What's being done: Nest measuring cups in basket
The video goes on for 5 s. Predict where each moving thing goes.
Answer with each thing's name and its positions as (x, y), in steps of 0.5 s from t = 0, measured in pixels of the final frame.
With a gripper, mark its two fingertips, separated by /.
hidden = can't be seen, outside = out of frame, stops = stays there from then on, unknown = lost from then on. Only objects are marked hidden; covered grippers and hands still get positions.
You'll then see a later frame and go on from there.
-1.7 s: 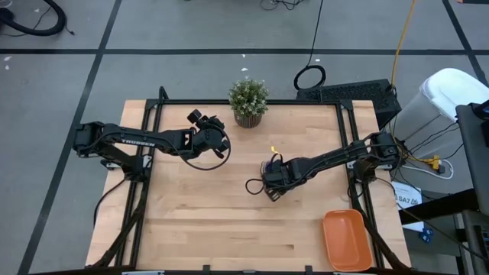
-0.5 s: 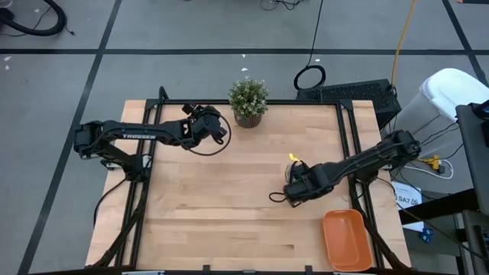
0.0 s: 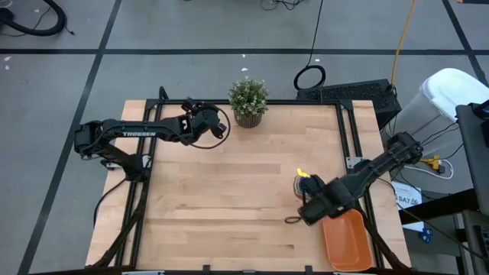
stack of nested measuring cups: (308, 189) (320, 205) (333, 221) (343, 233) (341, 236) (340, 238) (340, 241) (341, 241) (343, 239) stops
robot's left gripper: (209, 104)/(216, 110) (203, 105)/(210, 110) (203, 110)/(211, 115) (206, 114)/(214, 119) (206, 114)/(214, 119) (206, 114)/(214, 119) (208, 117)/(215, 122) stops
robot's right gripper: (314, 202)/(320, 198) (344, 234)/(350, 230) (349, 258)/(356, 254) (353, 253)/(359, 250) (352, 255)/(358, 251) (355, 252)/(359, 246) (359, 247)/(361, 240) (361, 246)/(362, 238) (359, 252)/(363, 246) (354, 254)/(359, 250) (351, 256)/(362, 249)

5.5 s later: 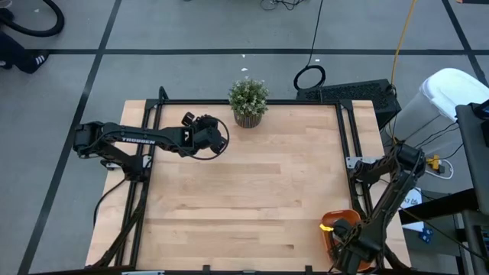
robot's left gripper: (210, 119)/(217, 125) (210, 119)/(217, 125) (210, 119)/(217, 125) (210, 119)/(217, 125) (210, 119)/(217, 125) (210, 119)/(217, 125) (210, 119)/(217, 125) (213, 118)/(220, 124) (250, 127)/(252, 137) (249, 132)/(249, 133) (231, 139)/(231, 139)
robot's right gripper: (350, 256)/(360, 249) (353, 252)/(364, 245) (348, 234)/(360, 228) (346, 230)/(357, 224) (350, 225)/(361, 219) (347, 225)/(358, 219) (348, 222)/(360, 216) (319, 186)/(327, 176) (309, 155)/(315, 147) (299, 153)/(299, 153) (300, 155)/(300, 155)

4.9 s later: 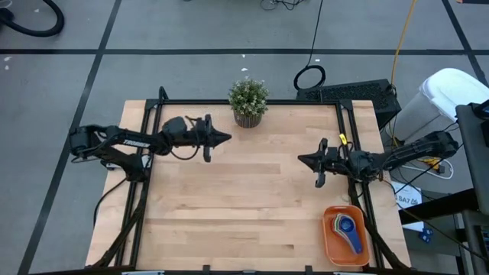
robot's left gripper: (232, 137)/(232, 137) (211, 134)/(211, 134) (199, 142)/(199, 142) (197, 152)/(197, 152) (196, 153)/(196, 153) (195, 155)/(195, 155) (195, 162)/(196, 164) stops
robot's right gripper: (298, 156)/(298, 156) (300, 155)/(300, 155) (301, 154)/(301, 154) (301, 152)/(301, 152) (309, 153)/(309, 153) (313, 154)/(313, 154) (310, 157)/(310, 157) stops

